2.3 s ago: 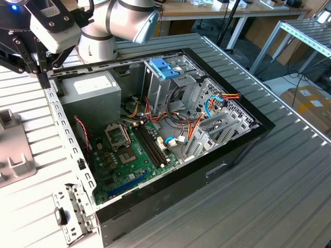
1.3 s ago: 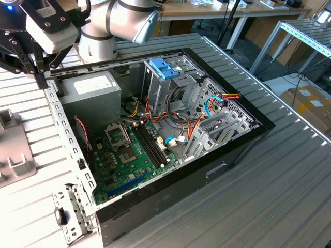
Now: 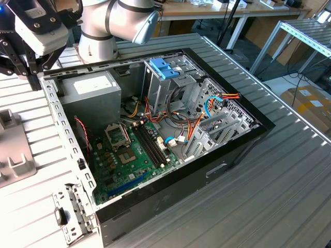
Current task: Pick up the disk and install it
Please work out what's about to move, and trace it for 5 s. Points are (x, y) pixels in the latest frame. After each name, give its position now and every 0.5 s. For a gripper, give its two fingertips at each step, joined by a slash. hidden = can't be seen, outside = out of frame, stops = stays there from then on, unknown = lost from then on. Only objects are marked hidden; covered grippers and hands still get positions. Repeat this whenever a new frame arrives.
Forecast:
gripper: (38, 91)/(38, 91) (36, 91)/(36, 91) (35, 92)/(34, 92) (33, 92)/(33, 92) (32, 92)/(32, 92) (31, 93)/(31, 93) (30, 93)/(30, 93) (29, 93)/(28, 93) (28, 93)/(27, 93) (26, 94)/(26, 94) (25, 94)/(24, 94)

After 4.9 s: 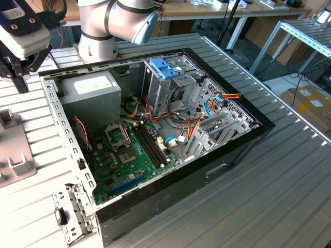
gripper: (25, 94)/(25, 94) (23, 94)/(23, 94) (22, 95)/(21, 95) (20, 95)/(19, 95) (18, 95)/(18, 96) (17, 96)/(16, 96) (15, 96)/(15, 96) (13, 97)/(13, 97) (12, 97)/(11, 97) (10, 97)/(9, 97) (8, 98)/(8, 98)

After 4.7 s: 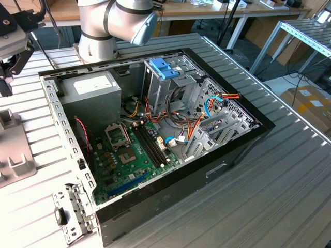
gripper: (9, 97)/(9, 98) (8, 98)/(7, 98) (6, 98)/(6, 98) (5, 99)/(5, 99) (4, 99)/(4, 99) (3, 99)/(2, 99) (1, 99)/(1, 99) (0, 100)/outside outside stops

